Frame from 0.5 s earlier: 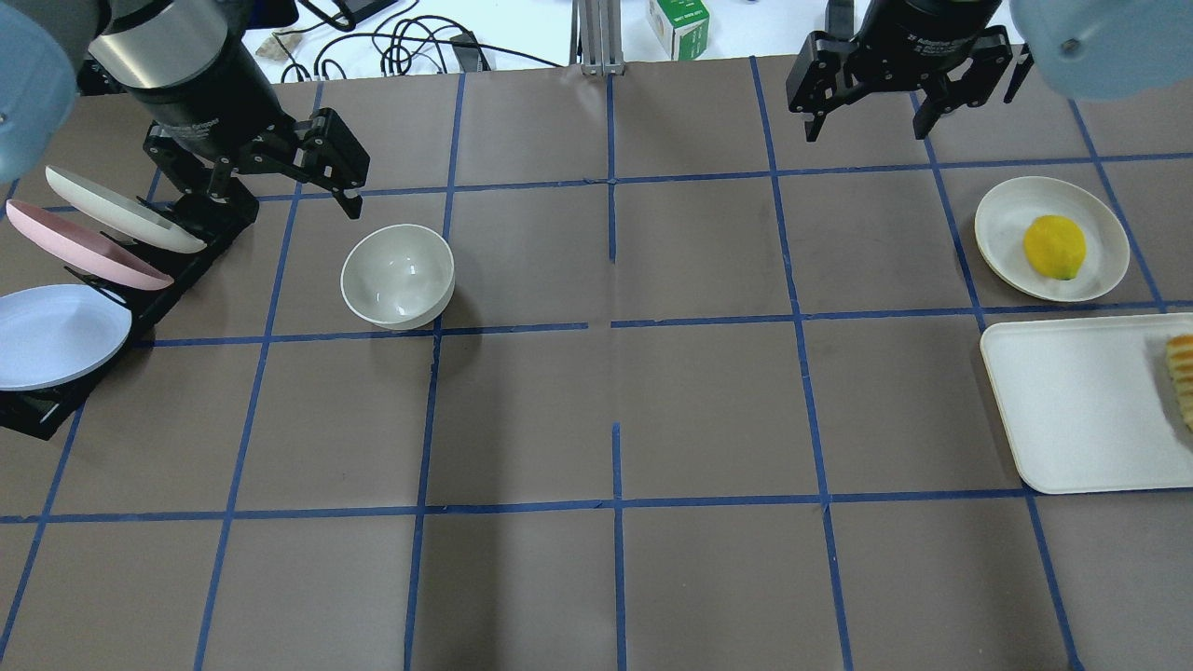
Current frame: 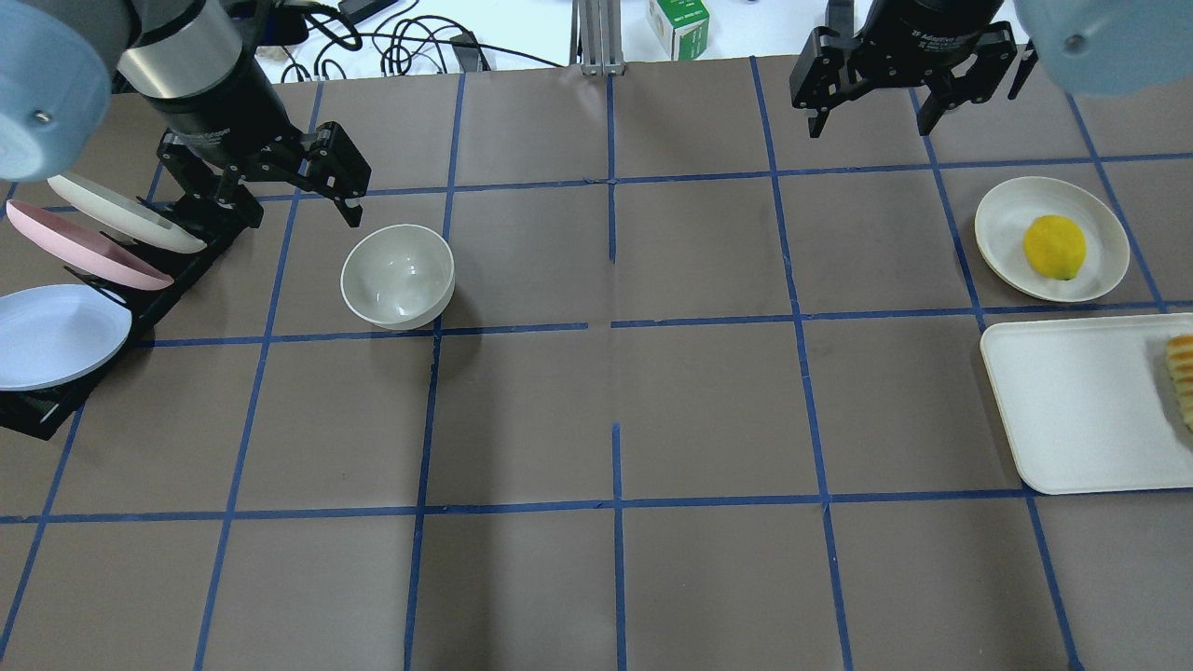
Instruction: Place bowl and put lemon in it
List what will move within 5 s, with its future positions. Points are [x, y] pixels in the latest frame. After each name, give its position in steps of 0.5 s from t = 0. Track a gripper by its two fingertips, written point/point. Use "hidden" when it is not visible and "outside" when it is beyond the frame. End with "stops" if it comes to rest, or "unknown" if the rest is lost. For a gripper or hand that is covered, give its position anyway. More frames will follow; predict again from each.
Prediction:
white bowl: [397, 276] [397, 276] [397, 276] [397, 276] [403, 277] [453, 278] [561, 275] [599, 286] stops
yellow lemon: [1053, 246] [1053, 246] [1053, 246] [1053, 246] [1053, 246] [1059, 239] [1072, 222] [1108, 188] [1056, 172] [911, 182] [671, 230]
robot's left gripper: [263, 218]/[354, 217] [276, 221]/[346, 221] [306, 261]/[368, 265] [332, 284]/[379, 287] [357, 290]/[357, 290] [393, 279]/[393, 279] [517, 284]/[517, 284] [556, 303]/[556, 303] [507, 266]/[557, 253] [377, 223]/[452, 213] [265, 214]/[359, 213]
robot's right gripper: [817, 129]/[917, 127] [945, 116]/[1045, 114] [1132, 153]/outside [1114, 182]/[1190, 169] [1053, 238]/[1112, 227] [1037, 252]/[1090, 241] [1049, 232]/[1087, 222] [1094, 186]/[1141, 174] [1032, 175]/[1088, 165] [820, 190]/[875, 186] [631, 238]/[680, 235]

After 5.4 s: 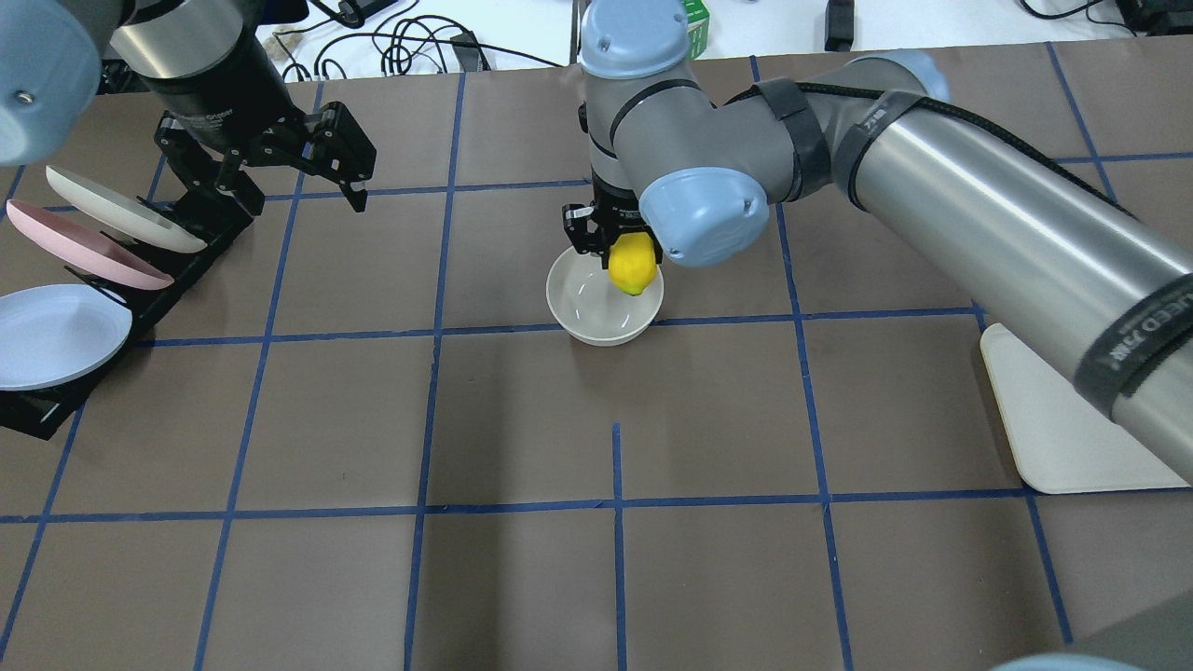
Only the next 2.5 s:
yellow lemon: [632, 261] [624, 274] [617, 287] [610, 300] stops
robot's right gripper: [605, 274]/[650, 270] [600, 305]/[641, 301] [587, 301]/[637, 296] [582, 248]/[658, 243] [627, 223]/[725, 219] [772, 184]/[873, 186]

